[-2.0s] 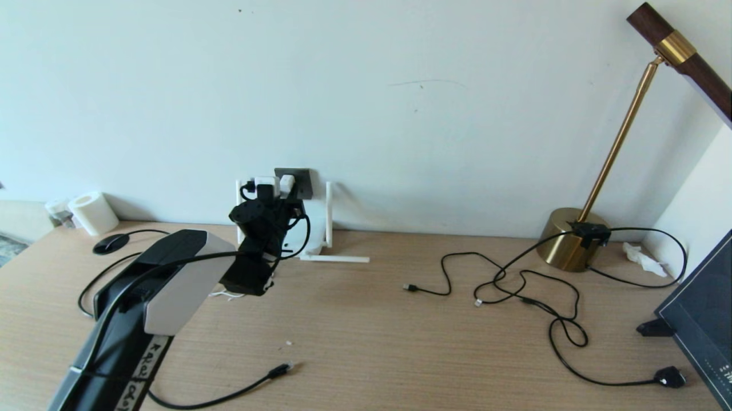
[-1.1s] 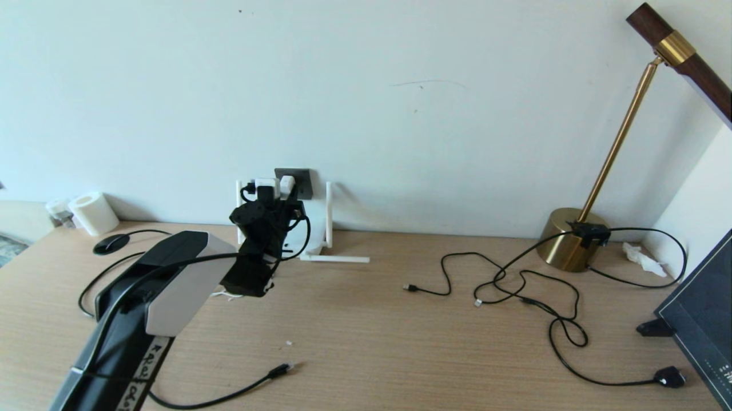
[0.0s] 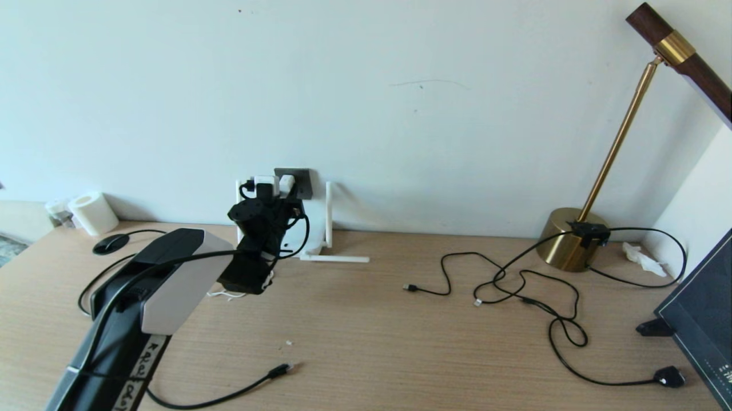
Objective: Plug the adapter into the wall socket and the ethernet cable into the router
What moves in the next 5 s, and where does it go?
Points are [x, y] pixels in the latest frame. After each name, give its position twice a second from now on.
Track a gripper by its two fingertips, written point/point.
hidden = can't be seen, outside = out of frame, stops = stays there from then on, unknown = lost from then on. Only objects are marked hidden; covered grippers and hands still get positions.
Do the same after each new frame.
white power adapter: [286, 186] [286, 186] [286, 186] [286, 186] [286, 186] [286, 186] [286, 186] [286, 186] [287, 198] [289, 217] [289, 224]
black robot gripper: [278, 185]/[295, 184] [278, 185]/[295, 184] [278, 185]/[295, 184] [278, 185]/[295, 184] [278, 185]/[295, 184] [278, 185]/[295, 184] [278, 185]/[295, 184] [278, 185]/[296, 184] [275, 192]/[301, 190] [274, 208]/[306, 207] [274, 215]/[308, 213]

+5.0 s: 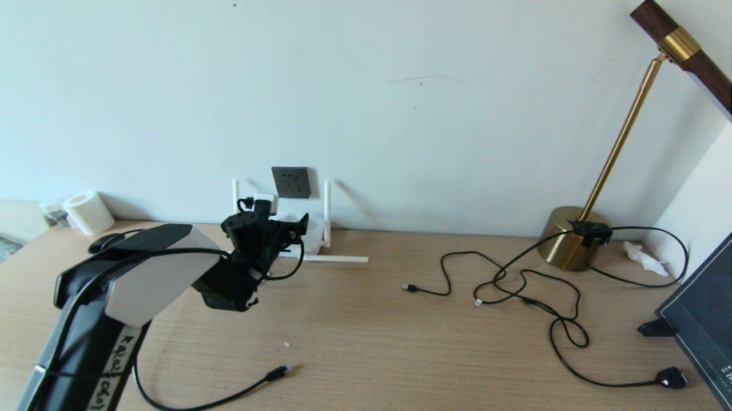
white power adapter: [289, 224] [288, 224] [287, 223] [282, 252] [275, 302] [268, 352] [273, 346] [279, 337] [281, 345] [282, 353] [282, 356]
black robot gripper: [274, 215]/[308, 213] [274, 217]/[308, 219] [273, 218]/[304, 221] [269, 247]/[298, 253] [264, 295]/[289, 306] [259, 344]/[280, 358] [270, 334]/[290, 347] [281, 321]/[301, 332] [282, 319]/[304, 330] stops

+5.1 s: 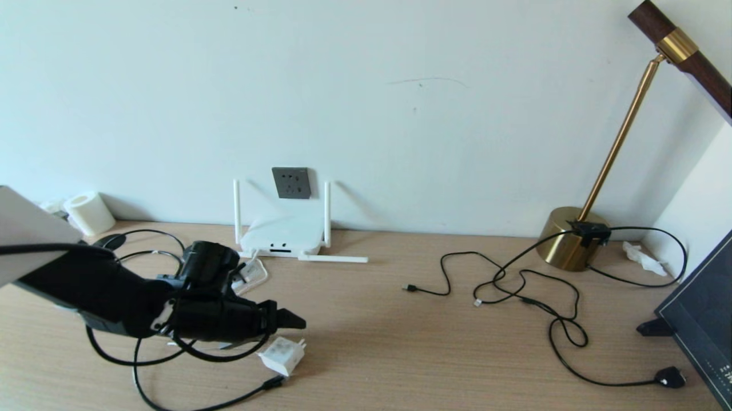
white power adapter: [282, 356] [282, 356] [282, 356] [282, 356] [282, 356] [282, 356] [282, 356] [282, 354] [284, 339] [299, 276] [286, 289]
black robot gripper: [280, 314]/[307, 325] [273, 296]/[298, 300] [263, 312]/[300, 317] [252, 331]/[303, 337] [254, 335]/[304, 342] [253, 340]/[304, 352] [261, 342]/[311, 355] [268, 345]/[302, 355] [272, 332]/[303, 339] [293, 272]/[315, 278] [294, 273]/[280, 304]

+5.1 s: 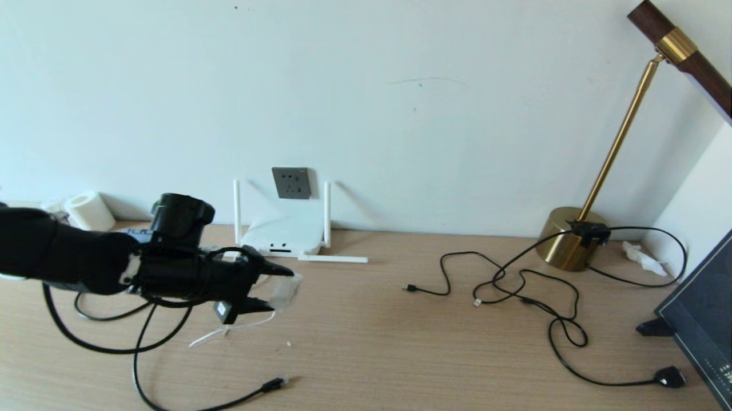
white power adapter: [284, 291] [260, 305] [249, 316] [248, 328] [248, 331] [247, 335] stops
black robot gripper: [294, 274]/[274, 308] [269, 287]/[252, 322] [259, 297]/[241, 334] [257, 308]/[238, 346] [256, 312]/[238, 350] [255, 316]/[236, 354] [255, 315]/[234, 359] [255, 306]/[232, 357] [249, 276]/[226, 328] [246, 256]/[234, 293] [257, 289]/[275, 298]

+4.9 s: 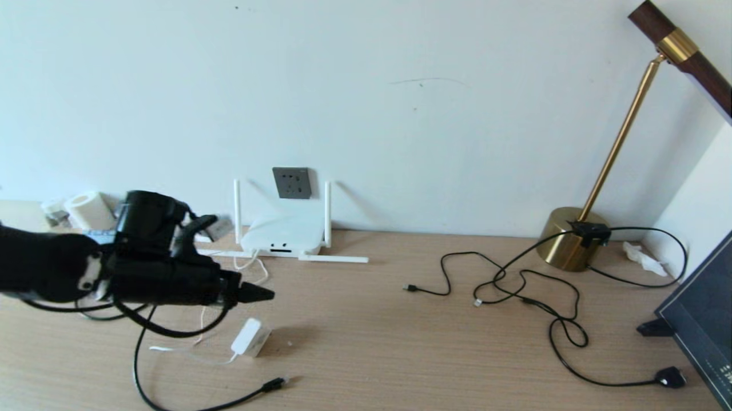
white power adapter: [250, 338] [250, 338] [251, 338] [251, 337] [251, 337] [253, 332] [255, 322] [260, 242] [273, 216] [273, 215] [270, 210]
black robot gripper: [256, 285]/[274, 295] [260, 309]/[280, 322] [261, 324]/[282, 339] [257, 326]/[278, 342] [254, 328]/[274, 344] [250, 324]/[271, 340] [247, 314]/[267, 327] [254, 239]/[276, 247] [263, 216]/[284, 219] [263, 217]/[284, 217] [261, 211]/[281, 211]

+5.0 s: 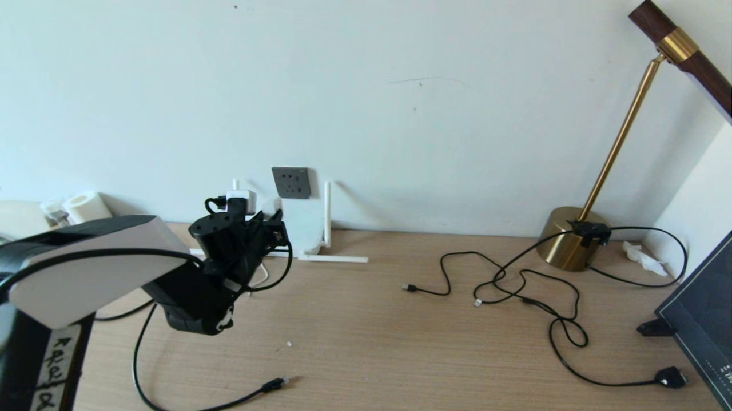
white power adapter: [270, 210] [273, 199] [272, 191] [276, 189] [279, 187] stops
black robot gripper: [261, 211]/[281, 211] [264, 203]/[284, 202] [263, 194]/[282, 193] [267, 194]/[285, 191] [270, 191]/[288, 190] stops

